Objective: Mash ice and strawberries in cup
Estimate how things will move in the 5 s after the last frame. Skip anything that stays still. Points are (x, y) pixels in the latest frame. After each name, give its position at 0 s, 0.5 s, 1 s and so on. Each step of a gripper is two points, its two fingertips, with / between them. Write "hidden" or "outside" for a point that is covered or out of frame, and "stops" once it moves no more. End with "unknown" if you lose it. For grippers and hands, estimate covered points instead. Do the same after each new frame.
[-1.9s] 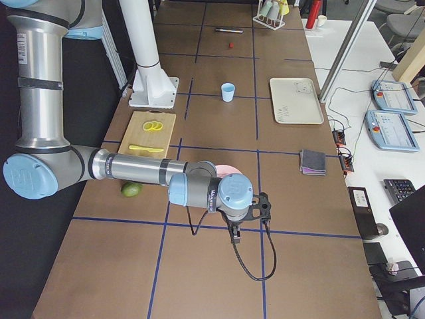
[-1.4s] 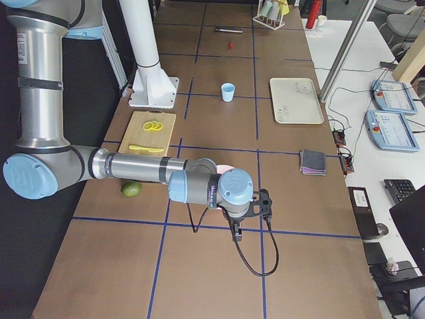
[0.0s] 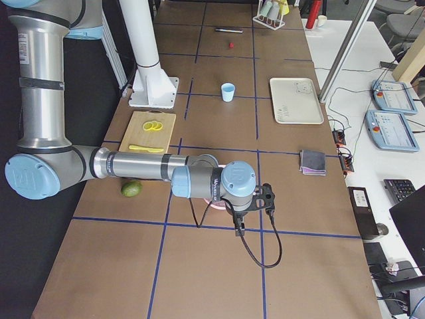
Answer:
clear ice cube: hidden (218, 188) (218, 188) (218, 188) (218, 188) (218, 188) (218, 188) (218, 188) (219, 185) (224, 171) (229, 157)
robot's right gripper: (236, 203)/(239, 228) (238, 173)/(239, 195) (232, 159)/(232, 179) (223, 164)/(222, 183) (219, 170)/(219, 182) (220, 172)/(219, 183) (220, 173)/(220, 185) (219, 175)/(219, 187) (218, 177)/(217, 188) (218, 179)/(218, 184) (219, 169)/(219, 174)

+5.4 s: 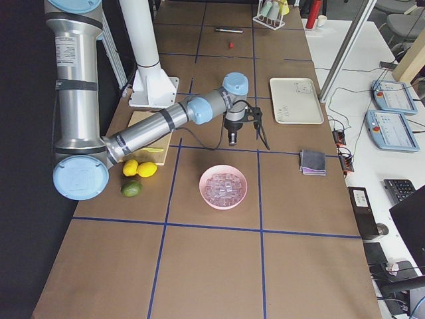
clear ice cube: (232, 145) (236, 104) (234, 95) (232, 90) (230, 85) hidden hidden hidden hidden hidden hidden
robot's right gripper: (231, 141)/(231, 146) (236, 100)/(236, 103) (232, 81)/(231, 84) (230, 82)/(229, 85) (229, 82)/(229, 85) (230, 80)/(228, 87) (230, 76)/(229, 86) (234, 79)/(232, 90) (233, 101)/(233, 114) (232, 141)/(234, 157) (228, 171)/(230, 188)

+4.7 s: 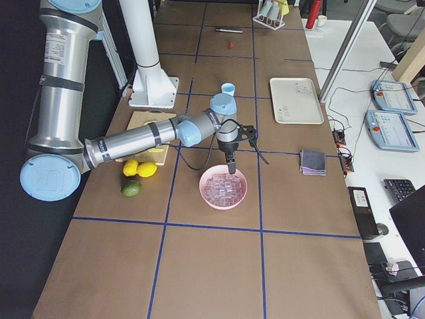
clear ice cube: (223, 197) (223, 197) (223, 197) (223, 197) (223, 197) (223, 195) (222, 192) (223, 178) (225, 153) (228, 122) (231, 92)
robot's right gripper: (230, 156)/(232, 173) (227, 177)/(228, 194) (224, 179)/(225, 195) (222, 185)/(223, 198) (221, 186)/(222, 198) (221, 187)/(222, 199) (221, 190)/(221, 194) (217, 179)/(218, 184) (231, 150)/(231, 154) (236, 112)/(237, 116) (232, 90)/(231, 92)

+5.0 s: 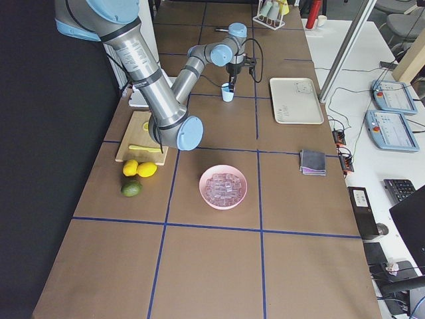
robot's right gripper: (232, 90)/(231, 92) (228, 86)/(228, 88) (228, 84)/(227, 87) (227, 84)/(227, 87) (228, 82)/(227, 87) (229, 77)/(227, 87) (234, 73)/(232, 84) (238, 86)/(236, 99) (233, 120)/(234, 135) (229, 155)/(230, 172) (228, 172)/(228, 190)

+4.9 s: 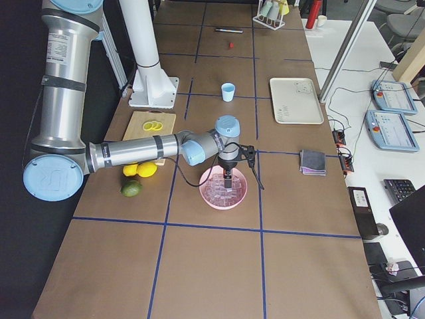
clear ice cube: (230, 193) (230, 193) (230, 193) (231, 192) (232, 190) (235, 165) (238, 135) (241, 106) (236, 96) (231, 85) (229, 84)
robot's right gripper: (228, 169)/(228, 187) (230, 176)/(230, 193) (230, 178)/(230, 194) (230, 181)/(230, 193) (231, 183)/(231, 191) (231, 178)/(231, 183) (239, 145)/(239, 149) (242, 98)/(241, 102) (236, 79)/(235, 82) (232, 81)/(231, 83) (231, 83)/(230, 85)

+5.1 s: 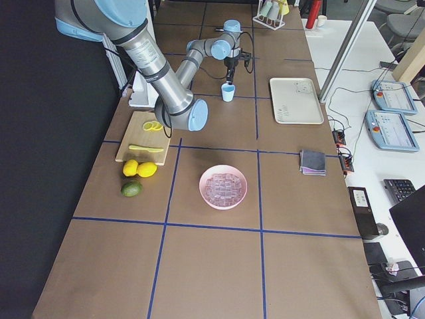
robot's left gripper: outside outside outside outside outside/(241, 1) (239, 16)/(238, 21) (239, 29)/(239, 35) (237, 37)/(238, 43) (233, 41)/(233, 47) stops
robot's right gripper: (231, 82)/(230, 85) (232, 79)/(229, 86) (234, 76)/(230, 86) (243, 78)/(240, 90) (253, 90)/(254, 102) (264, 120)/(269, 136) (259, 151)/(264, 170) (248, 172)/(253, 193) stops

